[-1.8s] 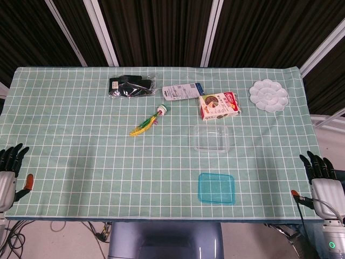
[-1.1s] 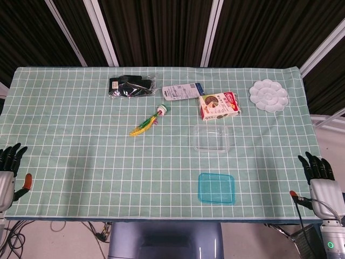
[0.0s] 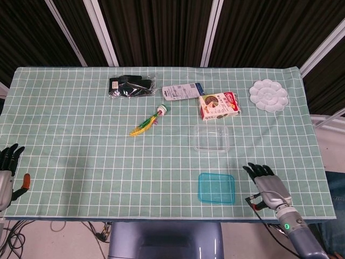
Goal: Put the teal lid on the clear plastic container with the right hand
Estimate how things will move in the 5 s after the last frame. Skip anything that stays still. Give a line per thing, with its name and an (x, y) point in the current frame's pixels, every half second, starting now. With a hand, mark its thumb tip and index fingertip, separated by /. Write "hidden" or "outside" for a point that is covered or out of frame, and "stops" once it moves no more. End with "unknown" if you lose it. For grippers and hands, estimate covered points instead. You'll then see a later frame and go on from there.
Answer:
teal plastic lid: (216, 188) (216, 188) (216, 188) (216, 188) (216, 188) (216, 188) (216, 188) (216, 188) (215, 187) (215, 186) (222, 178)
right robot hand: (252, 206)/(243, 167) (227, 212)/(218, 174) (221, 208)/(216, 172) (217, 207)/(213, 171) (214, 206)/(211, 170) (213, 206)/(211, 170) (213, 205)/(211, 170) (212, 205)/(211, 169) (212, 205)/(210, 168) (213, 204)/(210, 167) (222, 197)/(217, 158)

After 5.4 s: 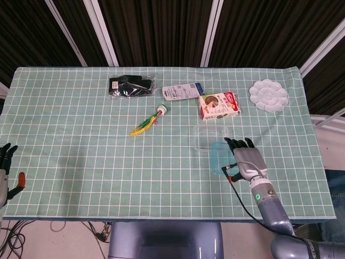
teal plastic lid: (229, 159) (225, 141) (216, 136) (212, 137) (211, 137) stops
right robot hand: (229, 178)/(225, 138) (225, 158)/(221, 122) (216, 152)/(211, 118) (212, 152)/(206, 118) (211, 152)/(206, 118) (211, 151)/(207, 117) (210, 151)/(206, 118) (209, 151)/(205, 118) (209, 151)/(205, 118) (209, 151)/(205, 118) (210, 145)/(206, 117)

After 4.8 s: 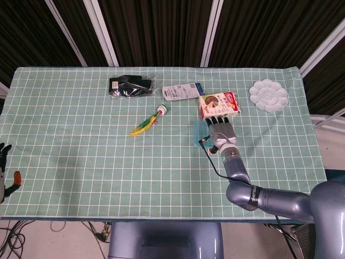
right robot hand: (210, 150)/(206, 119) (210, 138)/(207, 115) (213, 128)/(212, 117) (214, 126)/(214, 119) (215, 125)/(215, 120) (218, 125)/(217, 122) (221, 126)/(220, 123) (222, 127)/(221, 125) (220, 130)/(219, 127) (222, 138)/(221, 135) (224, 145)/(223, 142)

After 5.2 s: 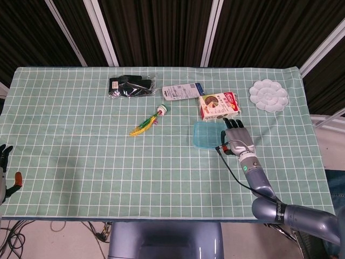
right robot hand: (224, 147)/(223, 143) (224, 149)/(223, 146) (224, 150)/(222, 147) (219, 147)/(217, 144) (206, 145)/(205, 141) (201, 147)/(199, 144) (202, 147)/(200, 144) (200, 148)/(198, 145) (198, 149)/(197, 147) (200, 147)/(198, 144) (215, 140)/(213, 112)

